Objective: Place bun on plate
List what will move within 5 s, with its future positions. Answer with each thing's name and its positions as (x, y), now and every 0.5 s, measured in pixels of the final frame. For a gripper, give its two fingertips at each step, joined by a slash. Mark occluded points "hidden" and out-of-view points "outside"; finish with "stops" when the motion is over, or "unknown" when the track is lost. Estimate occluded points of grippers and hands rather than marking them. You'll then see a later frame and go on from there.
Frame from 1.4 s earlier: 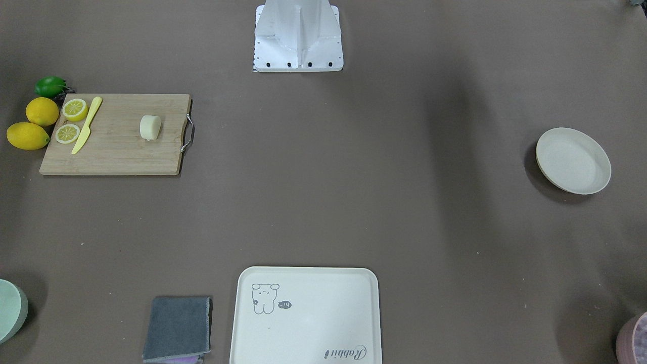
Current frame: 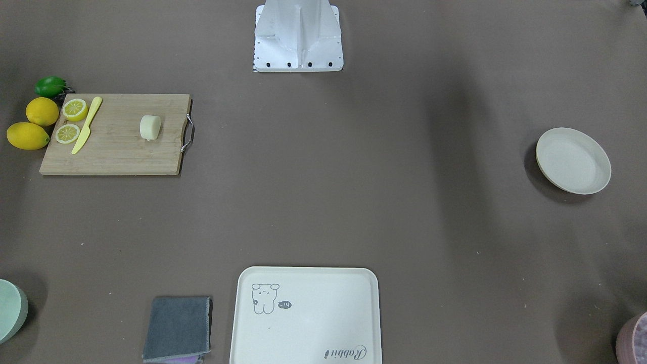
robot's left gripper: outside outside outside outside outside outside outside outside/(640, 148) (636, 156)/(607, 151) (618, 159)/(591, 153) (599, 160)/(592, 158)

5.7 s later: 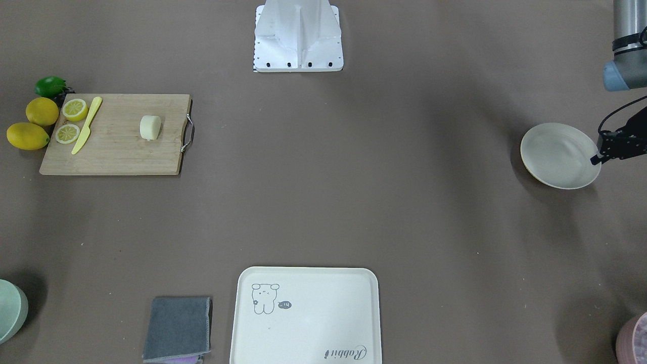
round white plate: (561, 156) (508, 169) (455, 182) (397, 190) (337, 183) (315, 167) (309, 161) (303, 154) stops
pale steamed bun: (150, 127) (150, 127) (150, 127) (150, 127) (150, 127) (150, 127) (150, 127) (150, 127) (150, 127) (160, 130) (178, 134)
robot's left gripper: (595, 166)/(594, 165) (591, 176)/(589, 175) (523, 181)/(521, 181) (435, 189)/(434, 189) (371, 174)/(369, 174) (343, 154)/(341, 154) (345, 148)/(330, 148) (377, 158)/(347, 160) (389, 165)/(358, 166) (395, 164)/(364, 166) (434, 179)/(400, 178)
robot's right gripper: outside outside (52, 175)/(8, 179) (123, 155)/(83, 155) (155, 141)/(118, 141) (158, 138)/(123, 138) (163, 138)/(128, 139) (168, 134)/(134, 132) (166, 126)/(133, 124) (157, 128)/(145, 127) (168, 134)/(164, 134)

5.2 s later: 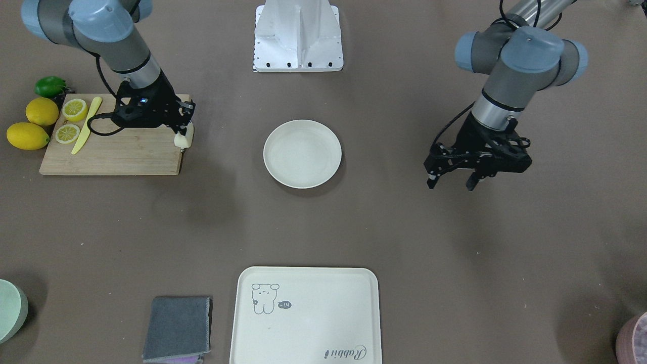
pale steamed bun: (184, 135) (226, 142) (268, 150) (294, 153) (308, 153) (321, 153) stops
robot's left gripper: (464, 188)/(428, 186) (543, 192)/(504, 187) (587, 192)/(547, 189) (613, 184)/(573, 182) (618, 182)/(578, 180) (617, 182)/(578, 179) (633, 175)/(593, 170) outside outside stops
robot's right gripper: (185, 135)/(182, 135) (241, 134)/(238, 134) (283, 152)/(280, 152) (295, 157)/(292, 157) (309, 156)/(291, 156) (317, 151)/(282, 151) (250, 153)/(210, 151) (96, 163)/(49, 166) outside outside outside

